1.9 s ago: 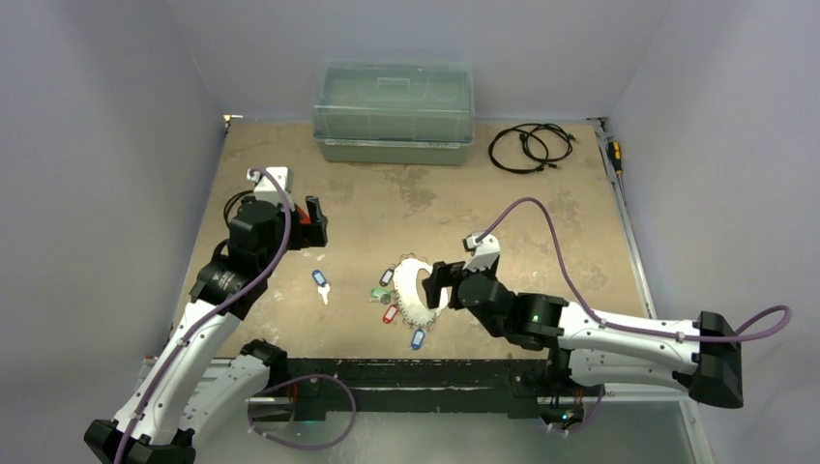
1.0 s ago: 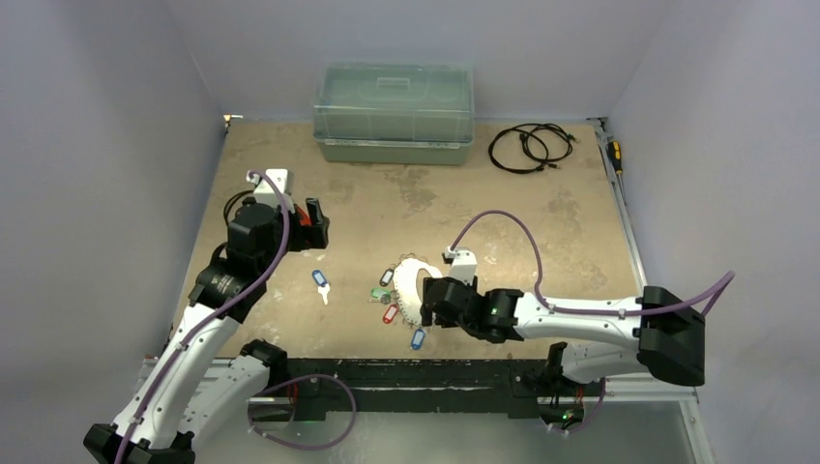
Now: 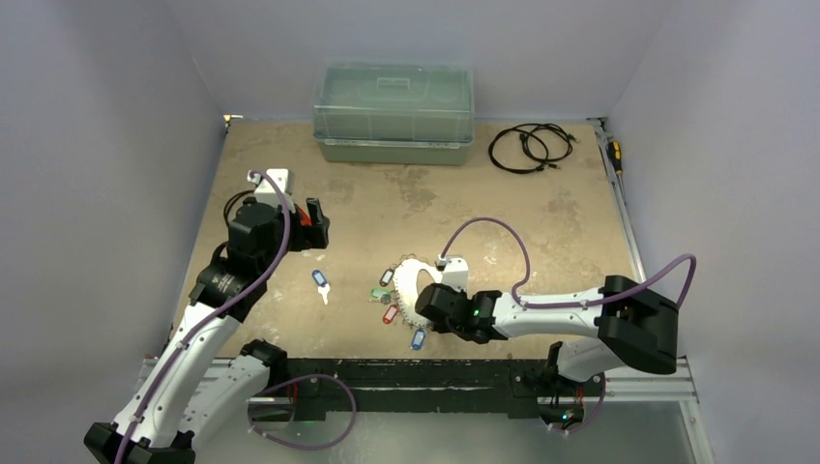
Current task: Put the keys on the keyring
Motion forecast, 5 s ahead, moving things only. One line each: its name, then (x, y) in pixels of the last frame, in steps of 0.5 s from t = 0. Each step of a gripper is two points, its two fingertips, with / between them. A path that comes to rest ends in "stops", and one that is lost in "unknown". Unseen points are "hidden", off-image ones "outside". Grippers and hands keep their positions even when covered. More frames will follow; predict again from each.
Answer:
large metal keyring with tagged keys: (413, 295) (413, 295) (414, 286) (430, 290) (403, 295) (404, 317) (397, 307) (392, 303) (386, 300) stops
robot's left gripper: (289, 217)/(327, 219) (289, 217)/(327, 219) (298, 217)/(333, 220) (326, 216)/(352, 227) (354, 229)/(370, 245) (373, 252)/(379, 270) (375, 268)/(377, 291) stops
robot's right gripper: (433, 316)/(440, 315) (438, 314)/(438, 314) (439, 294)/(439, 294) (433, 270)/(433, 270) (408, 278)/(408, 278) (397, 299)/(397, 299) (392, 293)/(392, 293) (383, 288)/(383, 288) (381, 287)/(381, 287) (374, 285)/(374, 285) (372, 280)/(372, 280)

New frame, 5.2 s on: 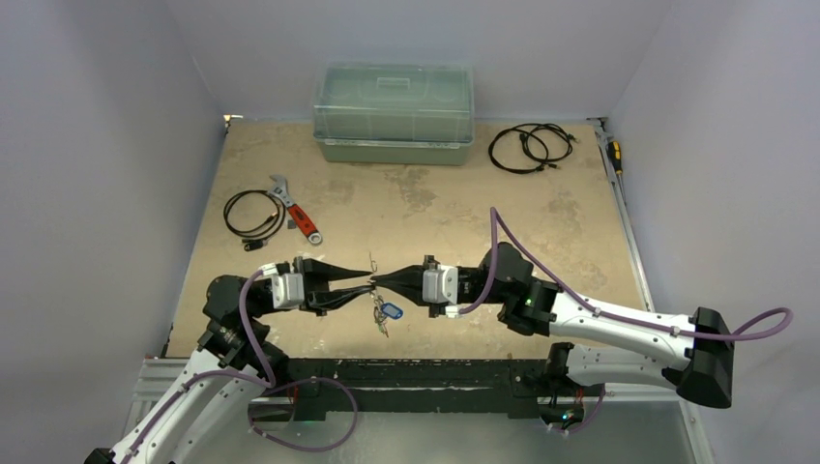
large metal keyring with tagged keys: (379, 295) (379, 297) (369, 309) (349, 335) (345, 336) (345, 336) (355, 326) (368, 313) (378, 305) stops
robot's left gripper: (373, 277)/(374, 285) (372, 282)/(372, 282) (370, 280)/(370, 280) (366, 274)/(366, 274) (332, 230)/(349, 251) (309, 220)/(331, 237) stops
robot's right gripper: (371, 281)/(371, 281) (370, 280)/(370, 280) (371, 288)/(372, 264) (381, 279)/(384, 254) (357, 308)/(360, 292) (321, 336)/(322, 331) (330, 327)/(330, 326) (377, 281)/(378, 280) (368, 284)/(376, 272) (355, 324)/(362, 310) (354, 322)/(360, 310)

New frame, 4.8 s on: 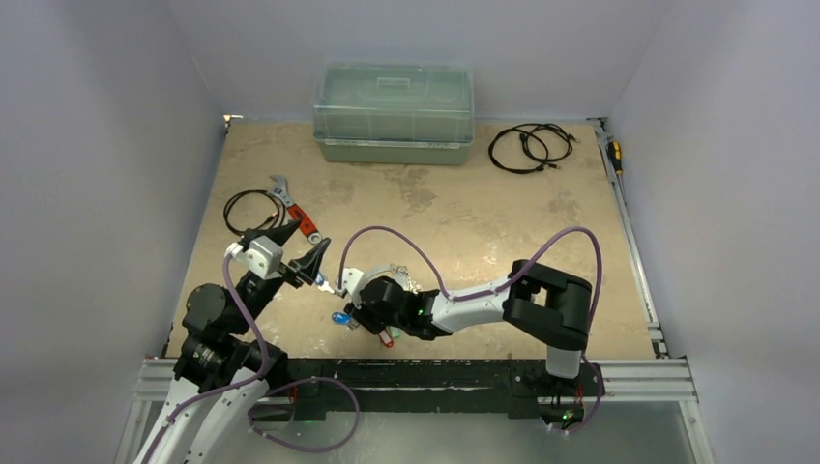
large metal keyring with tagged keys: (381, 299) (380, 300) (379, 301) (379, 301) (381, 299) (394, 286) stops
robot's left gripper: (305, 221)/(327, 236) (302, 221)/(325, 236) (306, 218)/(330, 230) (332, 243)/(355, 249) (344, 275)/(361, 277) (358, 281)/(375, 283) (361, 275)/(373, 278) (364, 275)/(373, 278) (367, 278)/(371, 279) stops
robot's right gripper: (357, 317)/(363, 307) (348, 311)/(355, 300) (349, 300)/(359, 297) (382, 265)/(393, 263) (386, 267)/(396, 265) (402, 258)/(412, 256) stops

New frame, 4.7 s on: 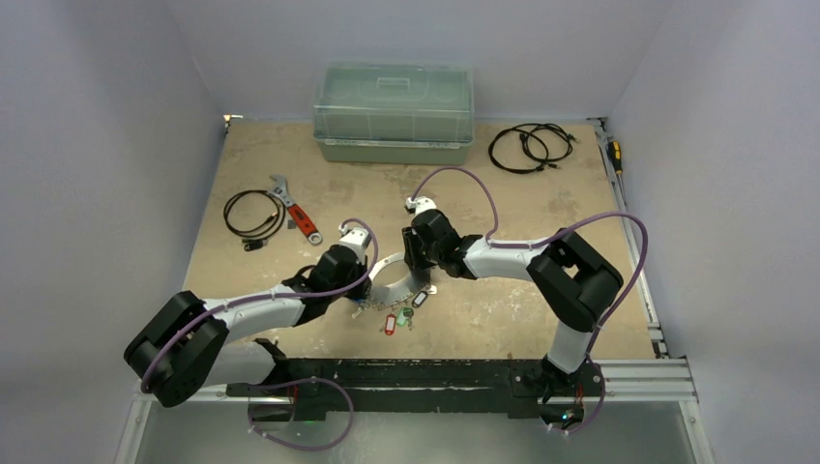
large metal keyring with tagged keys: (395, 285) (400, 280) (407, 274) (411, 281) (399, 295) (381, 307) (381, 308) (381, 308) (381, 308) (383, 313) (390, 318)
robot's left gripper: (371, 280)/(371, 280) (376, 272)/(376, 272) (385, 261)/(385, 261) (400, 261)/(400, 261) (401, 264)/(401, 264) (398, 259)/(398, 259) (367, 250)/(381, 254) (333, 223)/(369, 231) (317, 234)/(354, 242) stops
robot's right gripper: (406, 258)/(414, 255) (413, 259)/(421, 256) (413, 249)/(426, 242) (401, 257)/(418, 242) (401, 261)/(417, 238) (430, 253)/(446, 225) (412, 260)/(433, 246) (398, 302)/(416, 289) (399, 290)/(407, 285) (404, 290)/(406, 289) (404, 285)/(404, 285)

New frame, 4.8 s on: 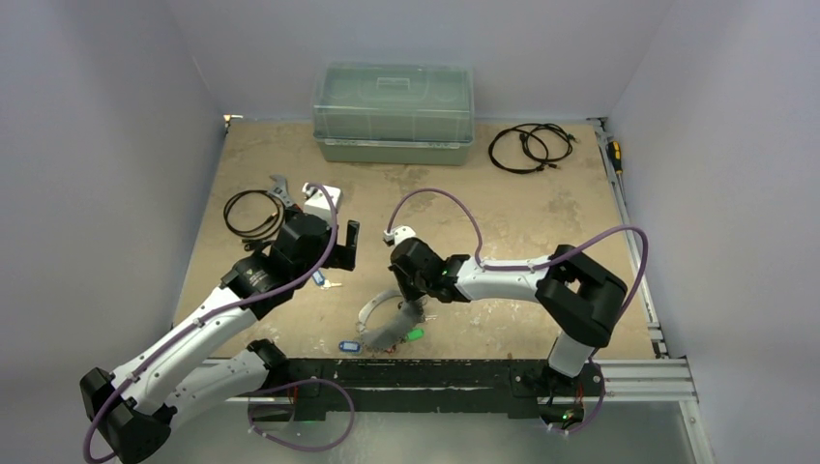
large metal keyring with tagged keys: (388, 322) (393, 312) (398, 301) (396, 304) (403, 299) (413, 310) (405, 316) (405, 316) (405, 315) (405, 311) (390, 306)
robot's left gripper: (318, 233)/(355, 243) (323, 231)/(358, 243) (346, 227)/(374, 245) (375, 242)/(390, 253) (371, 257)/(382, 271) (380, 260)/(385, 283) (389, 280)/(389, 298) (395, 282)/(394, 297) (395, 287)/(395, 293) (392, 288)/(392, 288) (392, 274)/(392, 274)
robot's right gripper: (403, 287)/(403, 287) (403, 271)/(403, 271) (403, 277)/(403, 277) (394, 278)/(394, 278) (405, 276)/(405, 276) (414, 293)/(414, 293) (407, 297)/(407, 297) (403, 296)/(403, 296) (398, 295)/(398, 295) (396, 295)/(403, 278) (406, 293)/(425, 255)

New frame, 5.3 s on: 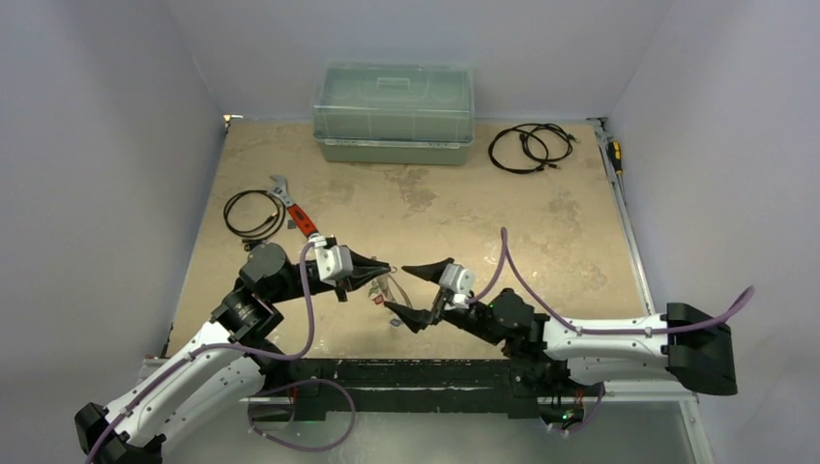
large metal keyring with tagged keys: (391, 295) (388, 286) (395, 283) (398, 280) (393, 288) (388, 294) (386, 286) (380, 266) (374, 248) stops
robot's left gripper: (391, 267)/(391, 267) (389, 262)/(389, 262) (387, 255)/(387, 255) (383, 247)/(388, 259) (382, 245)/(389, 271) (382, 267)/(384, 310) (395, 286)/(395, 298) (391, 282)/(391, 283) (370, 250)/(370, 251) stops
robot's right gripper: (385, 301)/(401, 269) (383, 271)/(383, 271) (390, 265)/(390, 265) (392, 267)/(392, 267) (392, 286)/(392, 286) (392, 297)/(392, 297) (393, 294)/(393, 294) (391, 303)/(399, 273) (401, 206)/(424, 190) (371, 214)/(380, 212) (370, 230)/(380, 228)

